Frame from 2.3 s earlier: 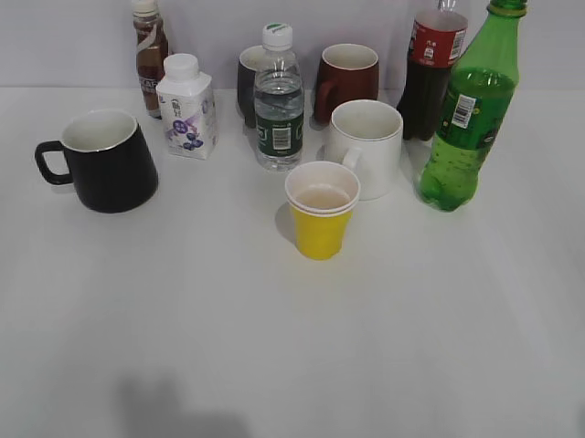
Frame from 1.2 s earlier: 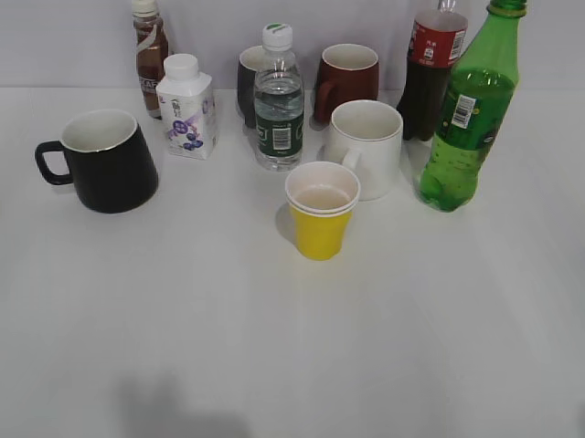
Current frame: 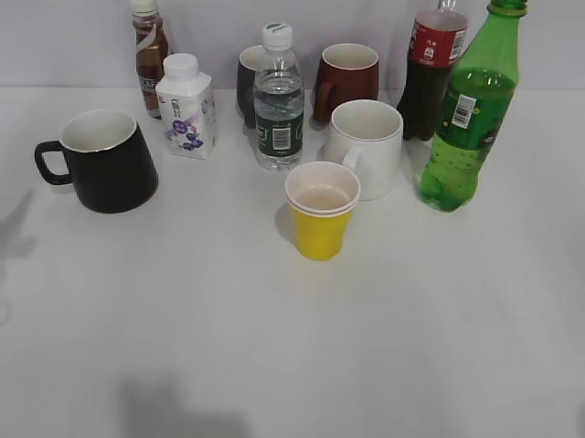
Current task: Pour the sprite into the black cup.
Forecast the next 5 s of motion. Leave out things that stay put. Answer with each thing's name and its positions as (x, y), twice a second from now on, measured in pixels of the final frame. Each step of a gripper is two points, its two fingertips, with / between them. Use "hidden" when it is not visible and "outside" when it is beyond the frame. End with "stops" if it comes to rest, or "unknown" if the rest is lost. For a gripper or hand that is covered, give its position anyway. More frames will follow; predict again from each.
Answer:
black mug: (105, 162) (105, 162) (105, 162) (103, 157) (90, 136) (77, 115) (78, 119) (87, 136) (95, 153) (140, 180) (213, 206)
green Sprite bottle: (471, 112) (471, 112) (471, 112) (471, 112) (471, 112) (471, 112) (471, 112) (472, 111) (472, 111) (479, 88) (470, 57)
robot's left gripper: outside (1, 167)/(43, 169) (15, 178)/(49, 179) (29, 153)/(62, 154) (76, 143)/(81, 144) (44, 89)/(49, 90) (16, 95)/(21, 96) (25, 97)/(30, 98) (41, 111)/(46, 113) (109, 135)/(114, 138) (182, 142)/(187, 146)
robot's right gripper: outside outside outside outside outside outside outside (509, 174)/(562, 163) (454, 147)/(514, 135) (444, 114)/(477, 107) (435, 74)/(468, 39)

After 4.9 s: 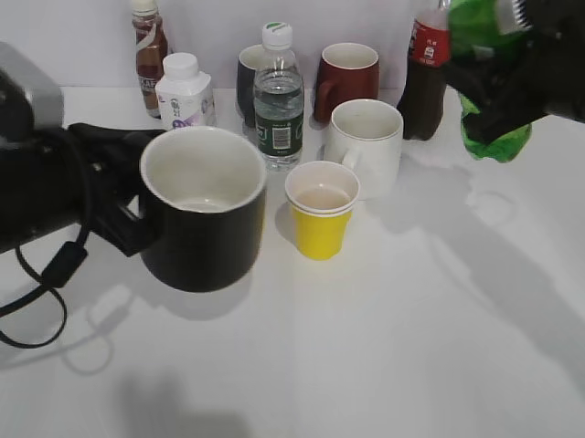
black mug: (198, 208) (248, 205) (261, 207) (260, 211) (258, 215) (257, 220) (256, 223) (255, 225) (253, 195) (177, 101) (129, 140)
green Sprite bottle: (489, 57) (428, 58) (408, 74) (404, 81) (402, 84) (400, 85) (400, 82) (400, 80) (400, 67) (451, 55) (512, 60)
robot's left gripper: (170, 144)/(175, 148) (217, 128)/(222, 132) (232, 142)/(236, 145) (231, 141)/(236, 145) (231, 144)/(236, 148) (227, 156)/(232, 160) (226, 158)/(231, 162) (226, 161)/(230, 165) (231, 143)/(236, 147) (140, 58)/(145, 60) (78, 114)/(83, 115)
robot's right gripper: (452, 67)/(488, 37) (392, 86)/(408, 35) (392, 88)/(396, 35) (381, 99)/(374, 49) (379, 92)/(369, 42) (375, 85)/(364, 35) (376, 83)/(363, 33) (373, 78)/(362, 27) (377, 97)/(376, 45) (409, 57)/(447, 33) (484, 49)/(525, 42)

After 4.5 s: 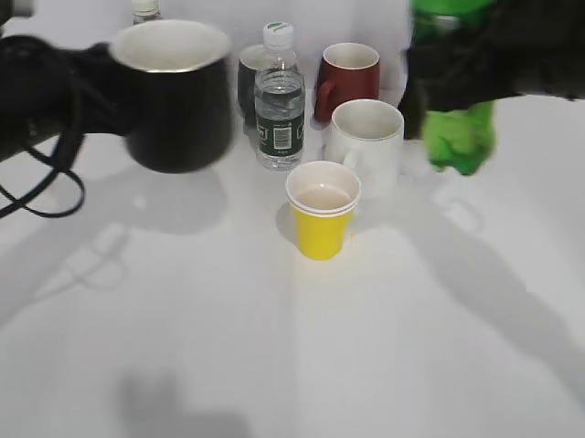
black mug: (171, 96) (127, 141) (122, 177) (120, 191) (118, 194) stops
green Sprite bottle: (455, 55) (514, 60) (516, 60) (516, 60) (513, 68) (517, 79) (536, 87) (551, 101) (541, 142) (531, 138) (530, 138)
robot's left gripper: (134, 59)/(139, 61) (80, 117)/(85, 118) (87, 162)/(92, 163) (76, 175)/(95, 177) (60, 195)/(81, 197) (42, 202)/(77, 206) (39, 212)/(74, 218) (23, 226)/(59, 233) (4, 192)/(42, 199) outside/(31, 181) outside
robot's right gripper: (417, 57)/(455, 35) (483, 49)/(525, 42) (483, 48)/(525, 41) (483, 48)/(525, 41) (484, 53)/(525, 47) (478, 64)/(519, 58) (478, 64)/(519, 58) (529, 84)/(570, 82) (509, 142)/(548, 138) (494, 119)/(558, 109) outside

